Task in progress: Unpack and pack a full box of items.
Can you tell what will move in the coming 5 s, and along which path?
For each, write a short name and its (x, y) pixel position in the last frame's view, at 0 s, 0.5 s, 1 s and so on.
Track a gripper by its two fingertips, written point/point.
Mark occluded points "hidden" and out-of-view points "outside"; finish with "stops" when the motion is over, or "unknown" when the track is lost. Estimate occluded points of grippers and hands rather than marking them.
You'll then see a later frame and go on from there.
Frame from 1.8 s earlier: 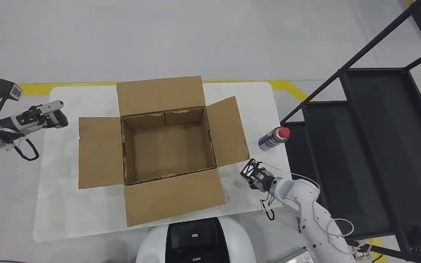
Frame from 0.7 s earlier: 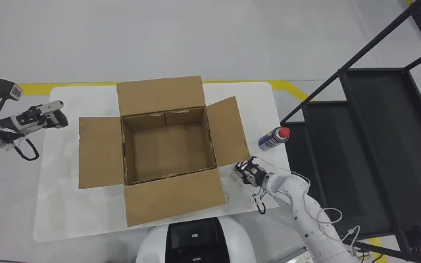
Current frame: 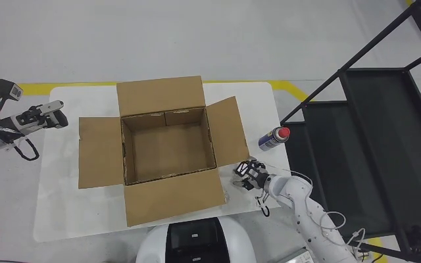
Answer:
small metal bracket: (242, 172) (242, 172) (242, 172) (242, 170) (243, 167) (242, 156) (230, 142) (186, 137) hidden hidden (174, 162)
robot's right gripper: (233, 185)/(251, 158) (236, 184)/(250, 155) (234, 176)/(240, 163) (239, 169)/(242, 164) (238, 169)/(241, 164) (254, 161)/(258, 155) (226, 147)/(230, 140) (183, 142)/(186, 135) (175, 154)/(179, 139) (192, 178)/(202, 137) (234, 207)/(247, 167)

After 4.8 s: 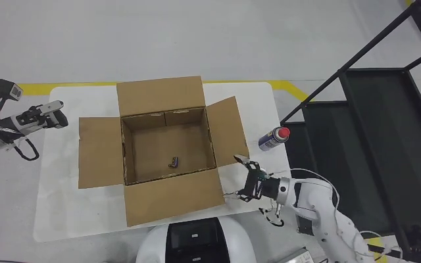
small metal bracket: (174, 162) (174, 162) (174, 162) (174, 162) (174, 162) (174, 162) (174, 162) (174, 162) (174, 162) (175, 164) (178, 170)
silver metal ring: (261, 174) (261, 174) (261, 174) (261, 174) (260, 174) (260, 172) (252, 168) (218, 157) (184, 145) (152, 143) (136, 141)
robot's right gripper: (222, 199)/(234, 154) (243, 194)/(263, 166) (262, 173)/(275, 165) (258, 175)/(269, 169) (259, 173)/(267, 169) (262, 171)/(263, 171) (260, 163)/(261, 162) (254, 137)/(255, 136) (184, 141)/(185, 140) (164, 150)/(175, 128) (199, 152)/(227, 115)

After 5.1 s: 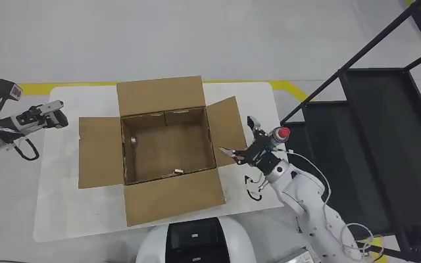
silver metal ring: (134, 141) (135, 148) (136, 156) (138, 171) (139, 176) stops
blue spray can with red cap: (274, 138) (274, 138) (274, 138) (274, 138) (273, 138) (274, 127) (222, 119) (185, 128) (177, 141) (175, 154) (174, 161)
robot's left gripper: (69, 115)/(60, 103) (69, 115)/(60, 103) (69, 115)/(60, 103) (69, 115)/(60, 103) (69, 115)/(60, 103) (69, 115)/(60, 103) (69, 115)/(60, 103) (69, 115)/(60, 103) (59, 116)/(54, 102) (73, 127)/(69, 110) (95, 120)/(77, 105)
robot's right gripper: (216, 150)/(248, 116) (261, 151)/(297, 132) (264, 151)/(297, 140) (262, 145)/(293, 138) (262, 138)/(287, 134) (267, 128)/(284, 124) (217, 118)/(235, 102) (174, 134)/(182, 117) (162, 150)/(175, 116) (152, 155)/(174, 116) (202, 139)/(226, 112)

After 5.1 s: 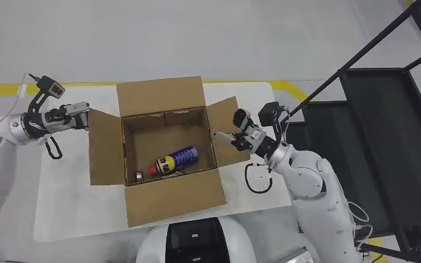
robot's left gripper: (101, 119)/(85, 105) (132, 124)/(129, 115) (135, 129)/(142, 125) (139, 132)/(146, 128) (121, 102)/(113, 89) (114, 98)/(105, 83) (109, 92)/(106, 74) (122, 90)/(115, 68) (123, 85)/(102, 61) (128, 113)/(111, 91) (133, 137)/(129, 120)
robot's right gripper: (213, 136)/(235, 113) (236, 133)/(258, 126) (198, 159)/(214, 133) (172, 172)/(192, 147) (185, 165)/(204, 138) (192, 163)/(211, 139) (221, 167)/(233, 151) (222, 178)/(230, 173) (220, 199)/(211, 192) (220, 165)/(205, 164) (205, 155)/(203, 155)

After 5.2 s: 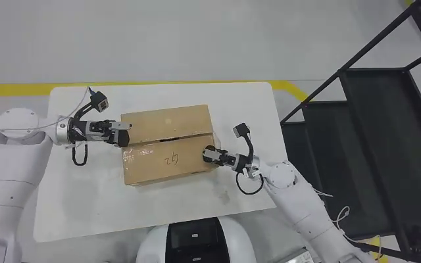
cardboard box: (169, 145) (169, 145) (169, 145) (167, 144) (166, 143) (166, 143) (165, 144) (163, 145) (160, 147) (158, 149) (156, 150)
clear tape strip: (220, 168) (219, 168) (218, 167) (220, 163) (226, 147) (228, 123) (225, 117) (205, 125) (185, 133) (169, 140) (167, 141)
robot's left gripper: (129, 140)/(129, 125) (132, 147)/(137, 135) stops
robot's right gripper: (205, 152)/(205, 152) (221, 149)/(221, 145) (206, 159)/(216, 149) (202, 149)/(212, 144) (208, 130)/(215, 128) (217, 122)/(220, 121) (223, 115)/(227, 113) (216, 113)/(216, 113) (190, 126)/(190, 126) (180, 136)/(180, 136) (161, 153)/(176, 139)

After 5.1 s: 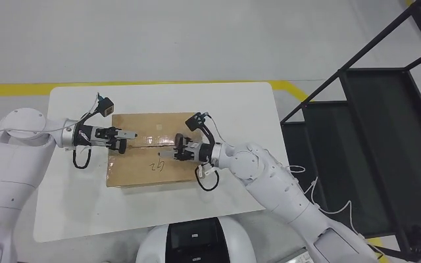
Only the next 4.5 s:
clear tape strip: (167, 141) (165, 141) (162, 142) (158, 142) (155, 142) (153, 142) stops
robot's left gripper: (130, 146)/(135, 135) (130, 146)/(135, 135) (123, 136)/(121, 125) (103, 120)/(93, 105) (78, 116)/(63, 101) (78, 121)/(64, 106) (78, 124)/(64, 110) (71, 124)/(55, 108) (68, 122)/(51, 106) (80, 120)/(67, 104)
robot's right gripper: (159, 155)/(176, 140) (144, 159)/(164, 143) (130, 158)/(151, 140) (135, 154)/(155, 138) (129, 155)/(150, 138) (107, 157)/(131, 140) (91, 155)/(118, 139) (83, 156)/(111, 141) (108, 143)/(131, 134) (143, 145)/(163, 138)

